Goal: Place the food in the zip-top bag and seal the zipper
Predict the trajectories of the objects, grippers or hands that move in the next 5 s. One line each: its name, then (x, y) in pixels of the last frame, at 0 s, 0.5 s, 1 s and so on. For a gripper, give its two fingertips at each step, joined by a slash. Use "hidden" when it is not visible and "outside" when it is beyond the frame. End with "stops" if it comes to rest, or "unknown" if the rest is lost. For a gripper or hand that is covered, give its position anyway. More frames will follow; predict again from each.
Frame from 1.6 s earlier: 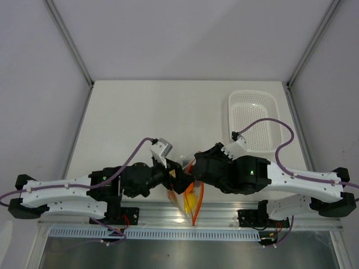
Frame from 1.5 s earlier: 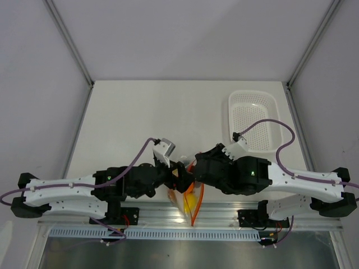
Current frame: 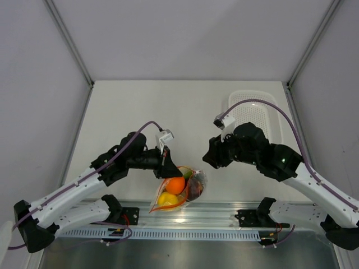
zip-top bag of toy fruit: (179, 189) (177, 191) (175, 192) (175, 191) (178, 188) (181, 189) (183, 195) (185, 198) (185, 200) (178, 202) (173, 203)
robot's left gripper: (182, 174)/(182, 174) (180, 177)/(180, 177) (180, 179)/(180, 179) (180, 180)/(180, 180) (169, 166)/(171, 184) (174, 161)/(179, 183) (179, 164)/(181, 188) (190, 176)/(185, 201) (193, 186)/(190, 199) (187, 194)/(187, 194) (180, 190)/(180, 190)
robot's right gripper: (203, 158)/(210, 153) (201, 181)/(205, 170) (193, 183)/(196, 172) (192, 175)/(192, 175) (184, 172)/(184, 172) (181, 173)/(181, 173) (183, 183)/(184, 183) (190, 191)/(190, 191) (189, 194)/(189, 194) (189, 197)/(198, 178) (190, 182)/(200, 169)

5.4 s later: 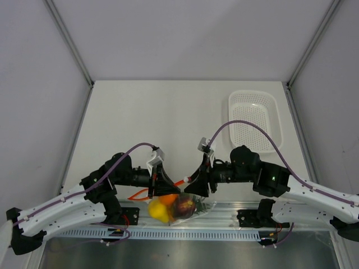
robot's left gripper: (180, 190)/(180, 190) (180, 190)/(180, 190) (178, 181)/(179, 195) (182, 175)/(183, 184) (184, 174)/(184, 182) (185, 179)/(185, 182) (183, 179)/(183, 180) (183, 176)/(183, 182) (183, 179)/(183, 179) (183, 179)/(183, 179) (180, 177)/(180, 177)
robot's right gripper: (184, 189)/(187, 181) (184, 190)/(185, 187) (184, 186)/(184, 186) (182, 190)/(182, 190) (182, 189)/(182, 189) (179, 187)/(179, 187) (179, 186)/(179, 186) (179, 186)/(179, 186) (179, 188)/(180, 187) (178, 187)/(178, 187) (176, 182)/(176, 182)

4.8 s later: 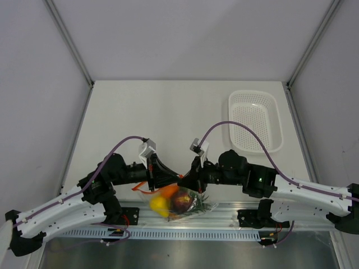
zip-top bag of toy fruit: (173, 198) (173, 198) (173, 201) (173, 201) (173, 201) (174, 199) (181, 195) (179, 195) (174, 195) (169, 197) (169, 199)
robot's left gripper: (182, 178)/(182, 178) (177, 176)/(177, 176) (177, 180)/(177, 180) (177, 182)/(177, 182) (176, 183)/(176, 184) (176, 180)/(176, 181) (175, 176)/(175, 177) (174, 177)/(174, 177) (174, 178)/(174, 178) (173, 177)/(174, 179) (167, 173)/(171, 187)
robot's right gripper: (177, 182)/(177, 182) (177, 181)/(177, 181) (177, 183)/(178, 181) (178, 187)/(180, 181) (174, 191)/(175, 186) (173, 185)/(173, 185) (175, 177)/(175, 177) (176, 181)/(177, 177) (171, 186)/(172, 180) (170, 188)/(170, 188) (170, 185)/(170, 185)

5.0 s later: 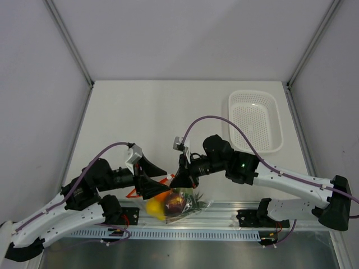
robot's left gripper: (167, 173)/(171, 187) (169, 182)/(169, 182) (170, 182)/(170, 182) (168, 175)/(171, 185) (173, 173)/(175, 179) (175, 175)/(175, 178) (174, 176)/(174, 176) (174, 174)/(174, 175) (170, 177)/(170, 177) stops
robot's right gripper: (170, 186)/(170, 186) (172, 185)/(172, 185) (172, 182)/(172, 181) (172, 180)/(172, 180) (173, 183)/(173, 183) (173, 184)/(173, 184) (173, 180)/(173, 180) (173, 176)/(173, 176) (175, 174)/(175, 174) (172, 182)/(172, 179) (168, 178)/(168, 177)

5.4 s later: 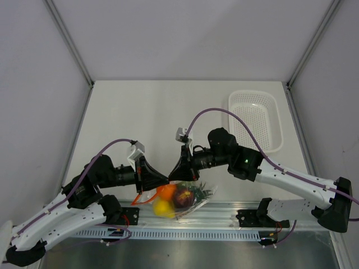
zip-top bag of toy fruit: (175, 197) (175, 197) (174, 196) (170, 192) (167, 195) (165, 198) (165, 199) (166, 193) (180, 185) (188, 185) (190, 187)
robot's left gripper: (169, 180)/(169, 180) (169, 180)/(169, 180) (169, 179)/(169, 179) (168, 179)/(169, 179) (168, 183)/(168, 184) (169, 184)/(169, 184) (169, 184)/(169, 184) (166, 181)/(166, 181) (163, 182)/(163, 182) stops
robot's right gripper: (168, 178)/(168, 178) (169, 178)/(169, 178) (173, 173)/(173, 173) (181, 167)/(181, 167) (177, 176)/(178, 167) (173, 184)/(173, 177) (173, 185)/(173, 184) (176, 174)/(176, 174) (194, 162)/(194, 162) (206, 163)/(206, 163) (210, 167)/(210, 167)

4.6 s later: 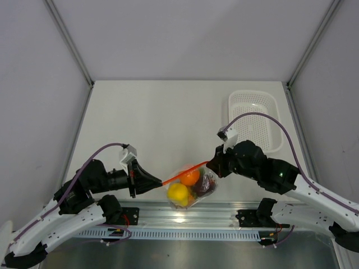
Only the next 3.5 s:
zip-top bag of toy fruit: (190, 185) (190, 187) (186, 186) (179, 164) (180, 140) (180, 131) stops
robot's left gripper: (162, 182)/(162, 182) (163, 183)/(163, 183) (162, 175)/(167, 191) (135, 165)/(143, 181) (139, 175)/(146, 189) (139, 177)/(146, 190) (139, 178)/(147, 186) (151, 175)/(162, 180)
robot's right gripper: (207, 164)/(207, 164) (210, 167)/(210, 167) (205, 167)/(205, 167) (194, 144)/(194, 144) (192, 116)/(192, 116) (195, 117)/(195, 117) (192, 117)/(203, 119) (205, 115)/(223, 116)

